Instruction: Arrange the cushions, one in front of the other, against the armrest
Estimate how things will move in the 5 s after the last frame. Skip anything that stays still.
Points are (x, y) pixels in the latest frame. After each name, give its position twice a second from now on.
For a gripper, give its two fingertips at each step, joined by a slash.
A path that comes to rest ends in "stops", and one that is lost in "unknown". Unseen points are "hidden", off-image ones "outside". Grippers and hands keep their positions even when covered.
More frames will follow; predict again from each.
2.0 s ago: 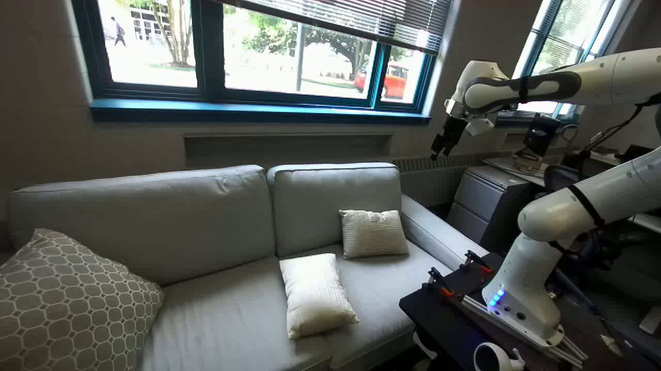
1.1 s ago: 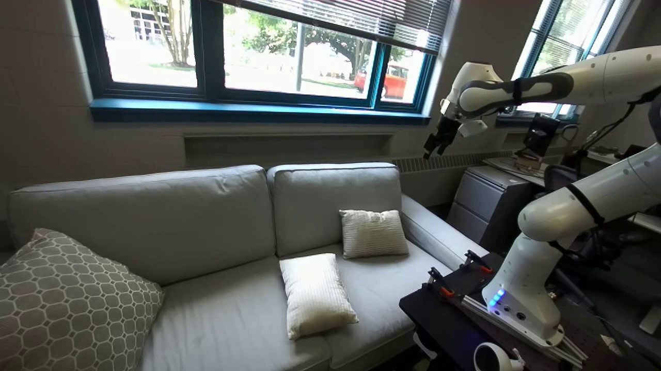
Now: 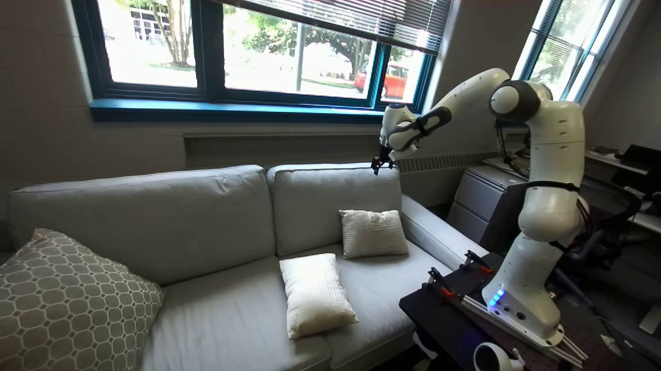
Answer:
gripper: (390, 167)/(377, 173) (389, 173)/(377, 181) (388, 173)/(375, 180) (377, 194)/(365, 201) (370, 208)/(362, 216) (373, 207)/(369, 216) (367, 208)/(364, 218) (367, 208)/(363, 218) (359, 211)/(358, 222) (359, 214)/(360, 225) (360, 220)/(362, 227)

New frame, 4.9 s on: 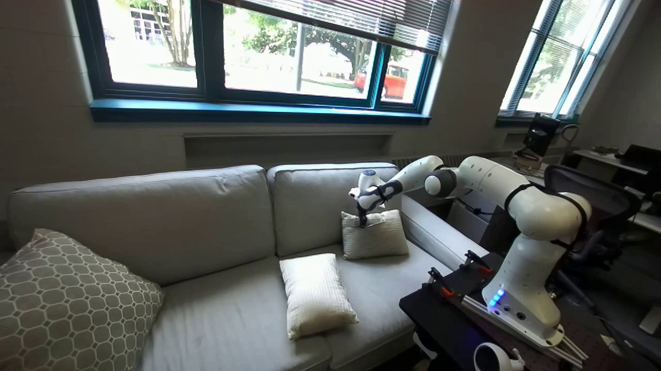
white ribbed cushion: (374, 235) (373, 234) (371, 228) (368, 221) (376, 218) (397, 233) (409, 231) (420, 230) (428, 231) (425, 233) (423, 234)
gripper: (360, 220)/(362, 227) (360, 222)/(360, 223) (361, 210)/(360, 211) (363, 198)/(362, 199) (376, 192)/(375, 193) (409, 208)/(408, 209) (435, 202)/(433, 203) (440, 189)/(438, 190) (432, 199)/(431, 200) (424, 203)/(423, 203) (420, 204)/(420, 205)

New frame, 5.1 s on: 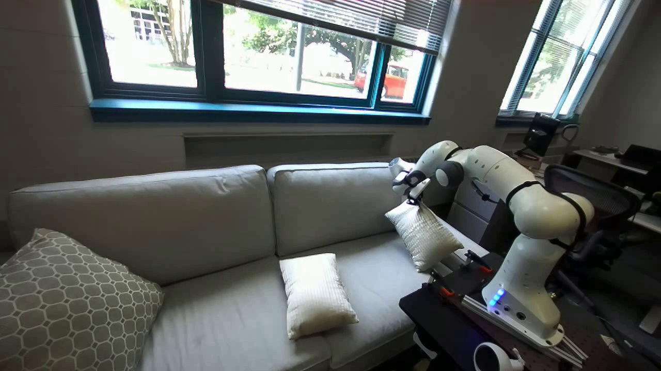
gripper: (421, 204)/(421, 205) (424, 202)/(423, 203) (417, 201)/(417, 202) (418, 205)/(416, 207) (421, 201)/(415, 209) (420, 195)/(410, 203) (396, 196)/(384, 202) (357, 200)/(345, 203) (345, 203)/(333, 205) (345, 206)/(333, 207) (344, 229)/(333, 227)

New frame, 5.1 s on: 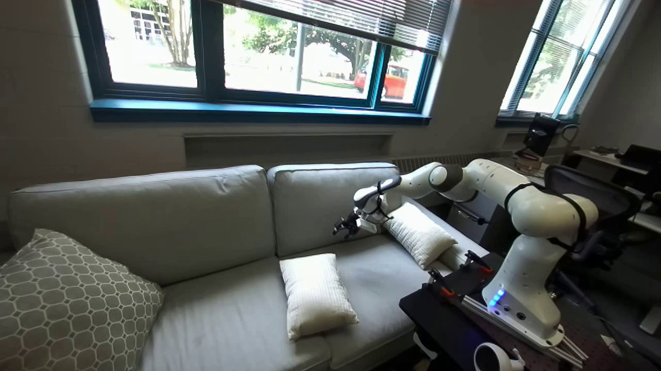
white ribbed cushion: (315, 295) (315, 295) (314, 297) (314, 298) (312, 298) (308, 296) (306, 287) (317, 273) (341, 265) (351, 265) (349, 266)
gripper: (345, 238)/(334, 234) (342, 258)/(333, 251) (331, 275)/(322, 264) (330, 284)/(319, 274) (319, 282)/(314, 278) (309, 277)/(308, 276) (305, 263)/(303, 263) (312, 227)/(311, 227) (333, 204)/(332, 204) (347, 212)/(342, 213) (349, 216)/(341, 217)

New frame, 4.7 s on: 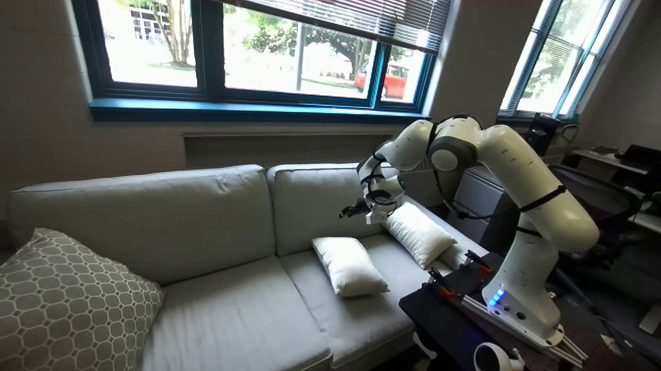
gripper: (347, 215)/(340, 216) (353, 218)/(342, 220) (349, 222)/(337, 222) (341, 230)/(327, 229) (332, 245)/(317, 249) (328, 251)/(311, 258) (337, 249)/(321, 257) (341, 260)/(326, 269) (353, 264)/(339, 274) (354, 262)/(346, 268) (344, 247)/(344, 248)

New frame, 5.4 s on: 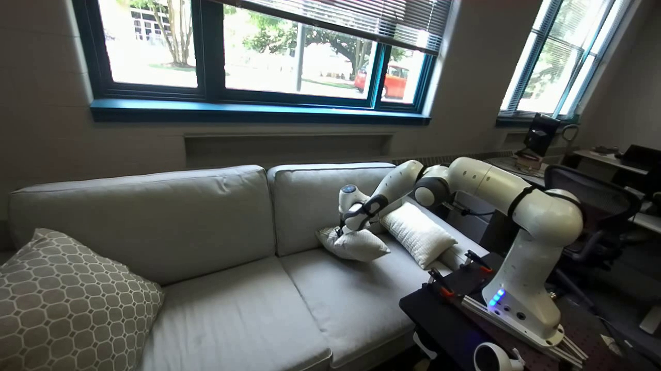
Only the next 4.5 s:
white ribbed cushion: (352, 243) (361, 240) (372, 232) (381, 221) (389, 225) (394, 227) (396, 232) (408, 249) (420, 246) (419, 240)
gripper: (347, 237)/(346, 237) (363, 234)/(362, 234) (378, 223)/(377, 222) (389, 198)/(389, 197) (399, 207)/(398, 206) (409, 216)/(408, 215) (410, 223)/(409, 223) (420, 248)/(419, 248) (432, 236)/(430, 236) (424, 219)/(423, 219)

